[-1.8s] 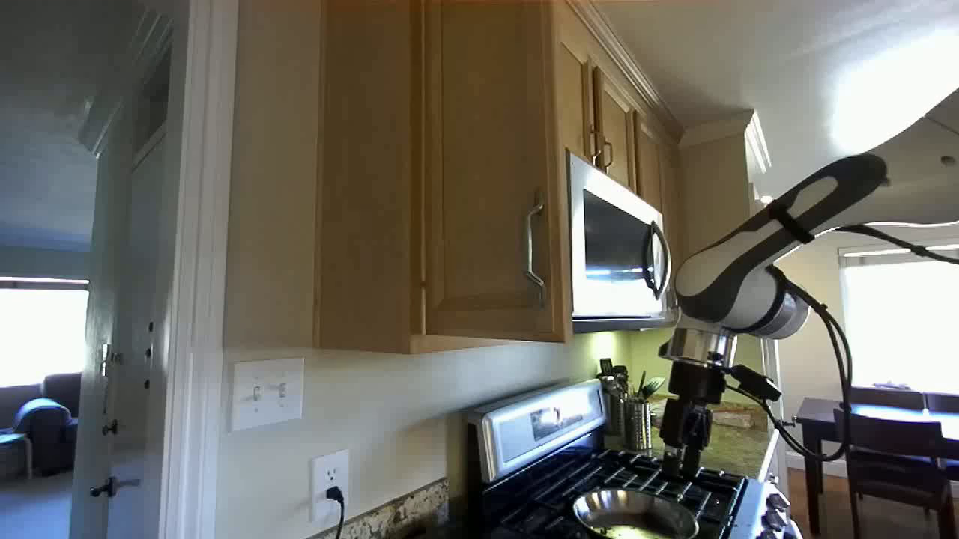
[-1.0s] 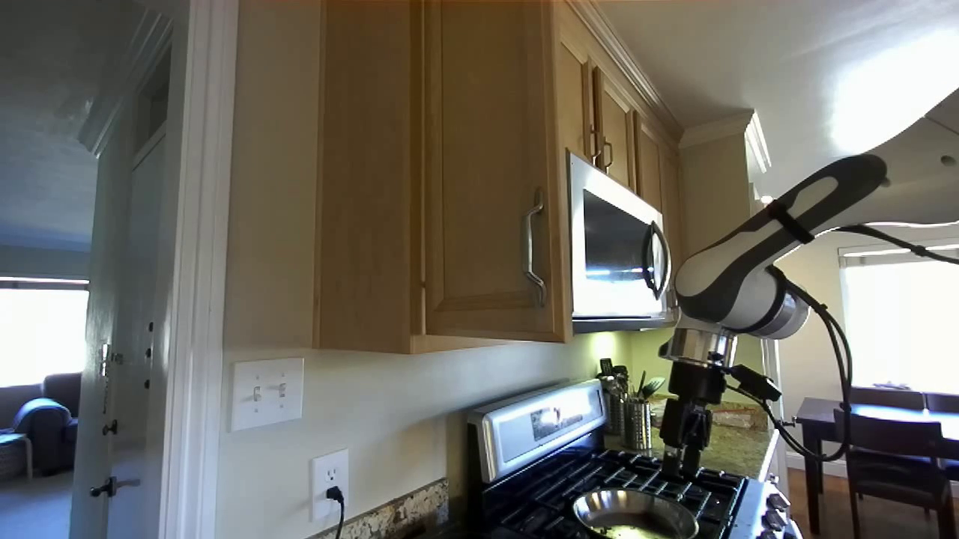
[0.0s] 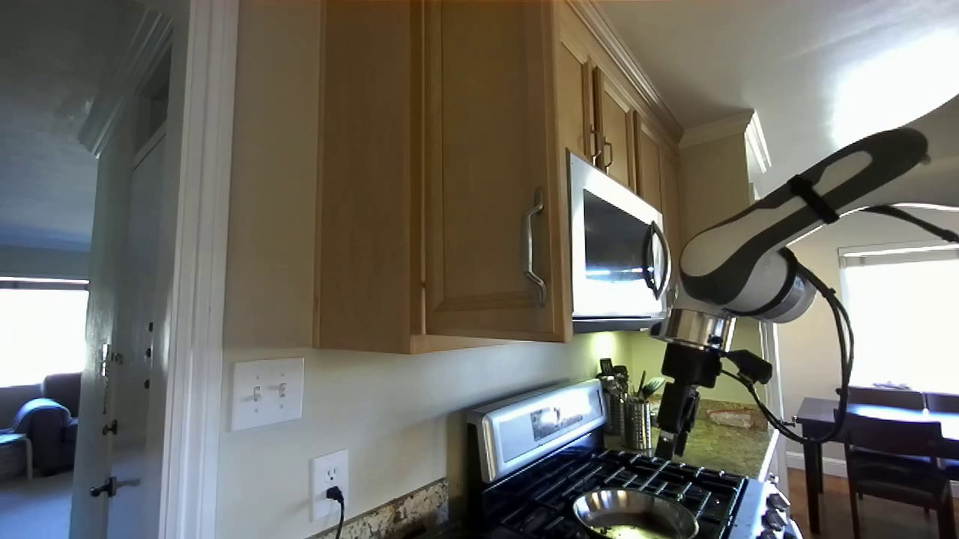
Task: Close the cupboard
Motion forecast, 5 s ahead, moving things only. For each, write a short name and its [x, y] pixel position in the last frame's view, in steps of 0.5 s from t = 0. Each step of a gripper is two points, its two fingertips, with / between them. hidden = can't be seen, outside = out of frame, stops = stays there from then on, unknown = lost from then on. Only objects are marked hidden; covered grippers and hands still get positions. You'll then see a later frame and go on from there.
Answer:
gripper: [676, 454]/[664, 460] [679, 420]/[680, 430] [681, 372]/[691, 383] [692, 344]/[707, 354] [680, 334]/[698, 343] [649, 299]/[676, 303] [614, 280]/[632, 284] [597, 285]/[611, 289] [582, 275]/[588, 282] [592, 280]/[591, 290] [621, 298]/[625, 306]

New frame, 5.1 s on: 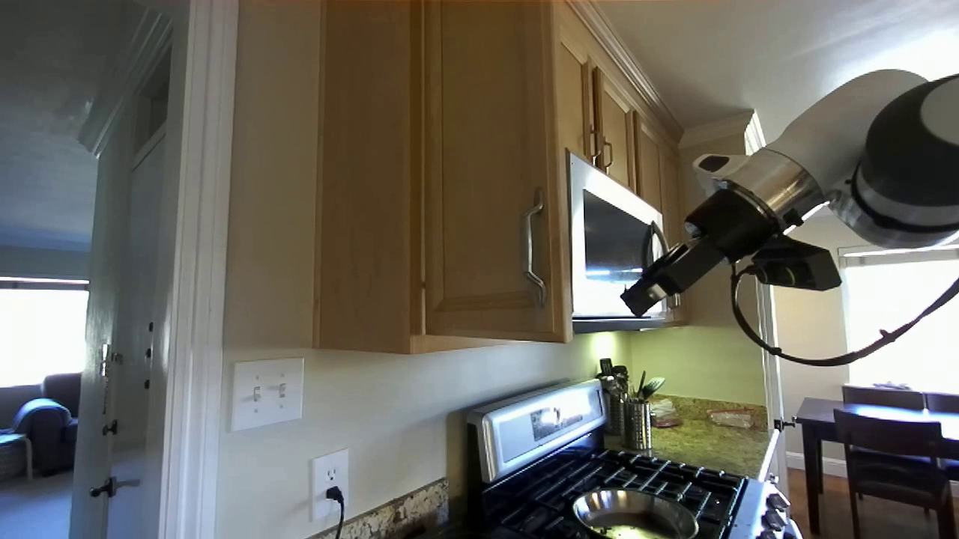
wooden cupboard door: [494, 169] [494, 169] [494, 169] [494, 169] [494, 169] [503, 169] [518, 169] [525, 168] stops
gripper: [624, 302]/[630, 310] [624, 309]/[645, 316] [596, 292]/[613, 304] [566, 286]/[571, 300] [555, 287]/[553, 302] [560, 281]/[557, 298] [591, 280]/[585, 299] [641, 274]/[630, 292] [687, 291]/[680, 316] [694, 328]/[704, 345] [662, 305]/[665, 309]

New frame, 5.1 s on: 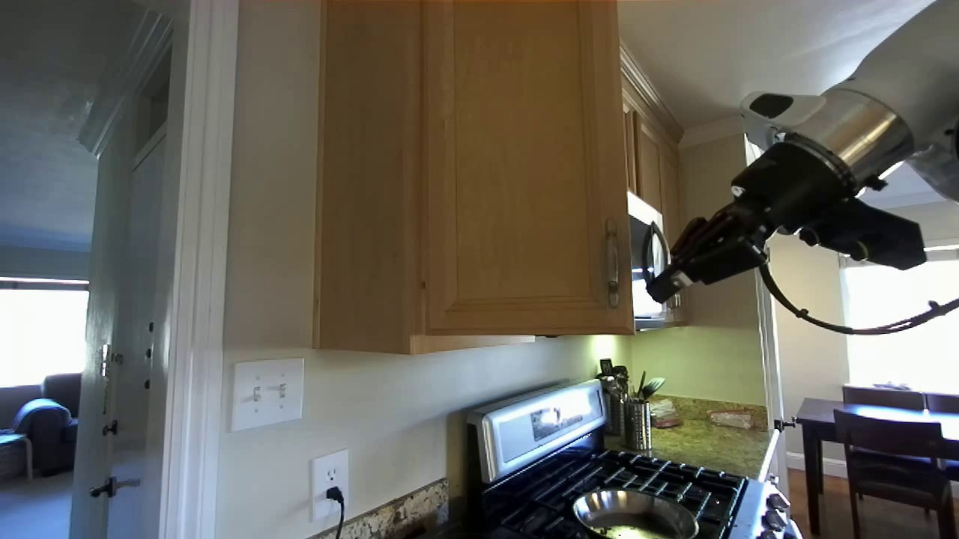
gripper: [650, 294]/[651, 295] [604, 268]/[604, 269] [604, 267]/[604, 268] [624, 264]/[623, 265] [647, 257]/[646, 258] [667, 298]/[668, 301] [675, 248]/[692, 260] [614, 219]/[622, 239] [575, 223]/[570, 240] [584, 210]/[573, 225] [609, 217]/[595, 230]

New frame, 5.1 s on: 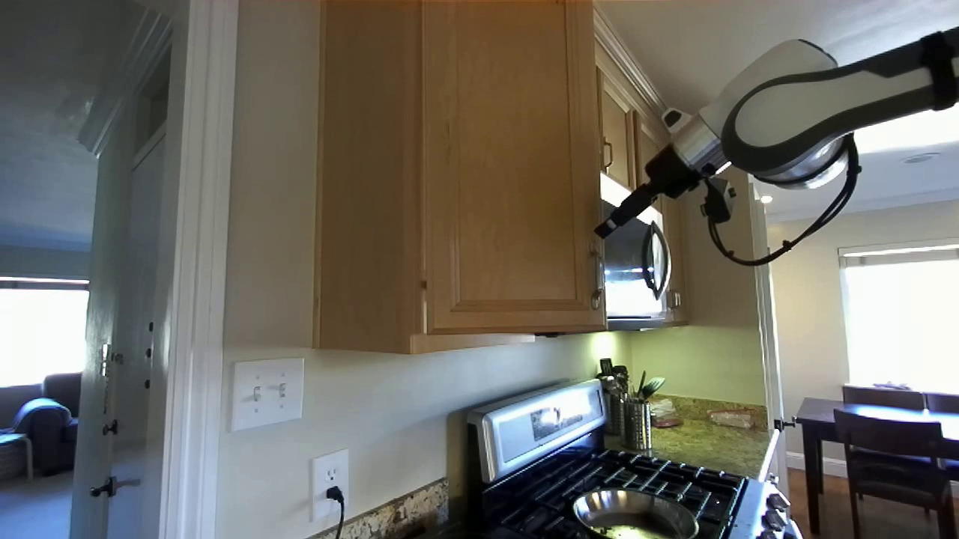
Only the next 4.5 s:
wooden cupboard door: [512, 168] [512, 168] [512, 168] [512, 168] [508, 167] [497, 166] [490, 166] [486, 166] stops
gripper: [613, 221]/[599, 234] [621, 245]/[614, 257] [619, 235]/[616, 240] [588, 246]/[588, 246] [560, 253]/[559, 254] [540, 254]/[539, 255] [529, 257]/[528, 258] [545, 272]/[537, 274] [597, 304]/[588, 306] [630, 364]/[625, 366]

